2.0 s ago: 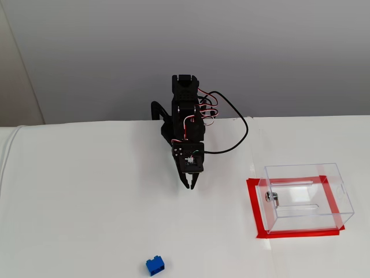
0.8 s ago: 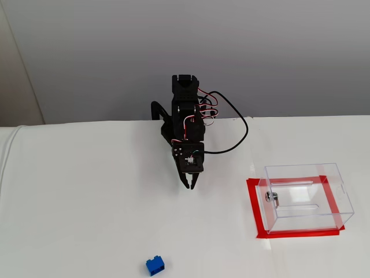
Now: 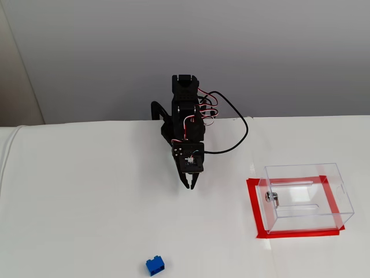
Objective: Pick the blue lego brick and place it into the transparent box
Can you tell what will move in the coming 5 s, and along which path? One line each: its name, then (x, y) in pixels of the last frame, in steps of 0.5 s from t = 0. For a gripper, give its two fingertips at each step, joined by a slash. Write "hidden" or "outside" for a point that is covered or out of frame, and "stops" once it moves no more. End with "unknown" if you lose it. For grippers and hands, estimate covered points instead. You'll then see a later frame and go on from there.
gripper: (190, 190)/(190, 190) (190, 190)/(190, 190) (190, 190)/(190, 190) (190, 190)/(190, 190) (190, 190)/(190, 190) (194, 190)/(193, 190) (200, 180)/(200, 180) (212, 178)/(212, 178) (215, 202)/(215, 203) (211, 208)/(211, 208) (175, 209)/(174, 209)

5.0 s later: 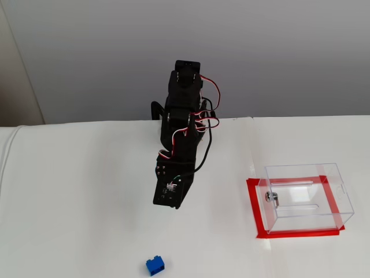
gripper: (175, 209)/(174, 209) (160, 211)/(160, 211) (158, 235)/(157, 235) (158, 249)/(143, 248) (156, 260)/(135, 255) (155, 265)/(137, 257) (156, 273)/(138, 264) (158, 276)/(141, 267) (165, 277)/(148, 268) outside/(152, 270) outside/(159, 274)

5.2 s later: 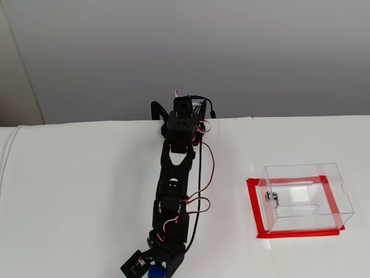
blue lego brick: (157, 272) (157, 272) (156, 274) (156, 274) (158, 273) (160, 272) (161, 271) (161, 272) (162, 274) (166, 271) (181, 240)
gripper: outside/(161, 274) outside/(161, 274) outside/(154, 277) outside/(140, 274) outside/(136, 271) outside/(145, 274) outside/(155, 276) outside/(156, 274) outside/(163, 277) outside/(163, 277) (187, 245)/(180, 244)

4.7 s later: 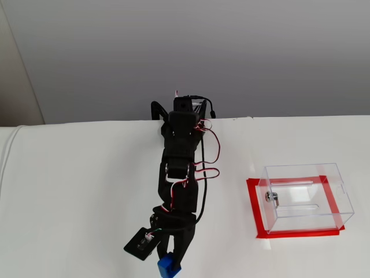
blue lego brick: (169, 266) (196, 227) (248, 205) (294, 184) (315, 176) (316, 177) (307, 182) (288, 192) (276, 197) stops
gripper: (176, 272)/(169, 271) (201, 228)/(194, 228) (247, 211)/(240, 213) (298, 184)/(294, 188) (320, 173)/(318, 178) (315, 175)/(314, 180) (315, 176)/(312, 186) (315, 176)/(312, 187) (316, 172)/(316, 173) (293, 170)/(292, 170) (240, 167)/(239, 167)

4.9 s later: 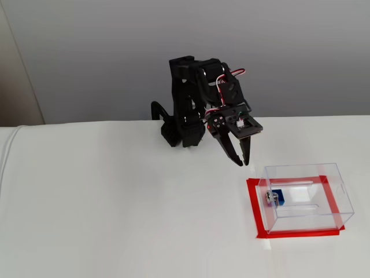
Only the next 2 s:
gripper: (246, 167)/(245, 167) (214, 174)/(214, 175) (198, 184)/(197, 184) (192, 191)/(192, 191) (190, 190)/(190, 190)

